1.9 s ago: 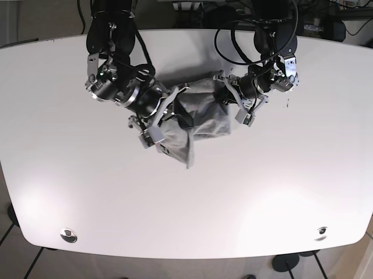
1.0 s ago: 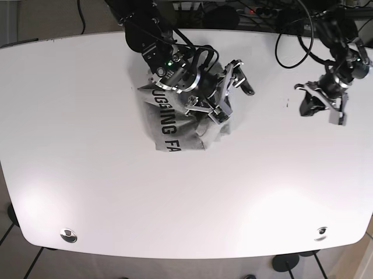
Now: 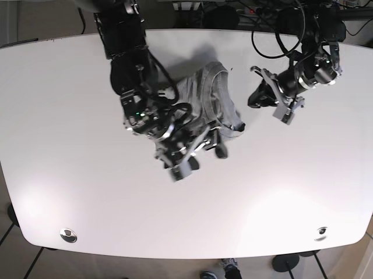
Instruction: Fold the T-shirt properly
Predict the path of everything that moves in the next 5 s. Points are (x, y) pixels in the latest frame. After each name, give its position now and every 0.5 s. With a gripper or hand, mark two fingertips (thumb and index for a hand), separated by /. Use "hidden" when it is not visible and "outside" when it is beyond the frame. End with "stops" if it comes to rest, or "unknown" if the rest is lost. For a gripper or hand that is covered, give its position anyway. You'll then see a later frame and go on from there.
grey T-shirt with black lettering: (195, 108) (195, 117) (195, 126) (195, 135) (210, 134) (224, 134) (269, 132) (360, 121) (364, 106) stops
black T-shirt with colourful print: hidden hidden hidden hidden hidden hidden hidden hidden (169, 253) (180, 193) (183, 173)
robot's left gripper: (251, 109)/(251, 109) (205, 92)/(205, 92) (223, 106)/(223, 106) (230, 155)/(228, 153) (237, 190)/(224, 184) (221, 149)/(198, 147) (283, 135)/(265, 127) (370, 112)/(355, 106) outside/(372, 105) (309, 140)/(285, 131) (285, 132)/(260, 127)
robot's right gripper: (220, 158)/(195, 166) (167, 148)/(162, 149) (153, 143)/(148, 143) (157, 121)/(153, 122) (188, 106)/(184, 108) (158, 122)/(153, 122) (155, 128)/(151, 129) (155, 128)/(151, 129) (158, 128)/(154, 128) (149, 119)/(135, 122) (162, 177)/(136, 185)

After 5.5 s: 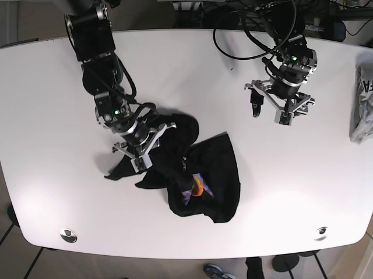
grey T-shirt with black lettering: (364, 103) (364, 103) (364, 116) (364, 179) (365, 243) hidden hidden hidden hidden hidden hidden
black T-shirt with colourful print: (184, 167) (197, 135) (197, 134) (196, 137) (189, 154) (184, 169) (179, 183) (178, 190) (181, 194) (194, 192) (203, 170)
human hand: outside (364, 230)/(372, 219) outside outside (357, 263)/(368, 251) outside outside outside outside outside outside
robot's left gripper: (284, 124)/(260, 119) (255, 100)/(233, 88) (254, 100)/(232, 88) (252, 95)/(235, 85) (237, 99)/(219, 89) (233, 104)/(212, 92) (239, 127)/(216, 120) (222, 138)/(209, 132) (256, 156)/(254, 155) (347, 216)/(346, 216) (325, 110)/(324, 110)
robot's right gripper: (160, 156)/(158, 157) (202, 110)/(180, 119) (175, 179)/(148, 183) (172, 168)/(165, 167) (176, 238)/(174, 239) outside outside outside outside outside (89, 147)/(87, 147)

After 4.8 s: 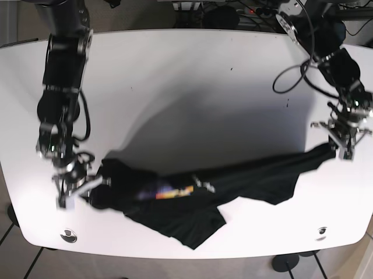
black T-shirt with colourful print: (203, 191) (203, 138) (205, 122) (205, 122) (207, 121) (212, 119) (186, 183) (207, 262) (206, 205) (206, 149) (204, 115)
robot's left gripper: (335, 149)/(333, 149) (328, 89)/(327, 89) (339, 77)/(337, 76) (338, 77)/(336, 77) (338, 77)/(336, 77) (343, 92)/(342, 92) (324, 212)/(322, 211) outside (332, 120)/(331, 120) (343, 84)/(332, 82) outside/(359, 76)
robot's right gripper: (93, 200)/(92, 200) (93, 117)/(91, 117) (109, 110)/(78, 108) (137, 174)/(109, 173) (166, 162)/(143, 165) (155, 154)/(153, 154) (102, 241)/(100, 241) outside (99, 123)/(98, 123) (101, 81)/(97, 81) (107, 70)/(78, 72)

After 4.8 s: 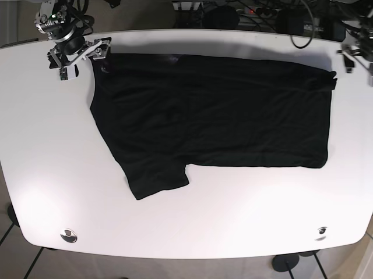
black T-shirt with colourful print: (205, 115) (202, 115) (198, 115) (195, 112) (195, 111) (195, 112) (196, 113) (200, 109) (205, 101) (204, 96) (203, 95)
robot's left gripper: (372, 77)/(352, 77) (353, 91)/(333, 88) (339, 75)/(336, 75) (348, 77)/(328, 74) (330, 93)/(318, 91) (330, 119)/(327, 118) (346, 113)/(325, 109) (326, 91)/(319, 89) (340, 69)/(337, 69) (348, 61)/(332, 58) (348, 105)/(331, 101)
robot's right gripper: (106, 72)/(77, 75) (104, 77)/(76, 77) (95, 63)/(92, 63) (92, 56)/(90, 56) (94, 56)/(92, 56) (94, 58)/(92, 58) (94, 58)/(92, 58) (96, 60)/(94, 60) (97, 59)/(94, 59) (103, 46)/(82, 48) (104, 89)/(78, 92)

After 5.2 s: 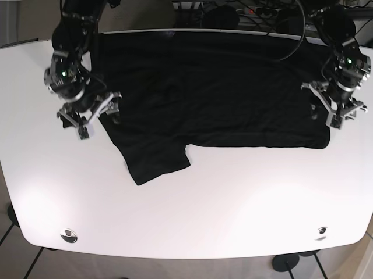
black T-shirt with colourful print: (203, 95) (203, 95) (204, 95) (206, 95) (208, 96) (207, 76) (201, 68) (199, 65) (198, 65) stops
robot's left gripper: (334, 126)/(316, 120) (346, 162)/(328, 162) (342, 152)/(319, 156) (331, 142)/(313, 146) (311, 154)/(311, 154) (331, 120)/(330, 120) (326, 87)/(324, 86) (328, 101)/(310, 95) (316, 88)/(299, 83) stops
robot's right gripper: (116, 122)/(88, 128) (126, 149)/(101, 152) (127, 141)/(125, 141) (126, 140)/(125, 140) (118, 147)/(116, 147) (101, 106)/(99, 106) (104, 77)/(102, 77) (120, 98)/(93, 101) (109, 99)/(108, 99) (94, 71)/(93, 71) (118, 98)/(90, 98)

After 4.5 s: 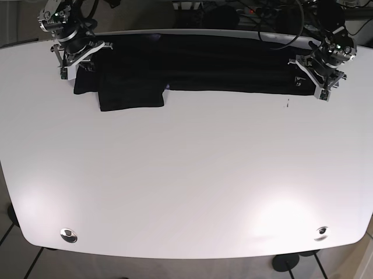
black T-shirt with colourful print: (196, 66) (196, 66) (196, 66) (196, 64) (196, 64) (195, 82) (194, 101) (196, 102) (198, 103) (169, 102) (163, 102)
robot's left gripper: (314, 87)/(298, 83) (314, 87)/(297, 83) (315, 87)/(298, 83) (316, 88)/(299, 83) (316, 88)/(299, 83) (316, 88)/(299, 83) (310, 122)/(295, 118) (330, 111)/(310, 112) (306, 107)/(303, 107) (230, 104)/(227, 101) (210, 117)/(193, 110)
robot's right gripper: (94, 71)/(93, 71) (118, 98)/(90, 98) (119, 100)/(118, 100) (100, 66)/(99, 66) (102, 76)/(76, 71) (119, 66)/(117, 66) (114, 102)/(111, 102) (111, 102)/(108, 101) (113, 101)/(110, 101) stops

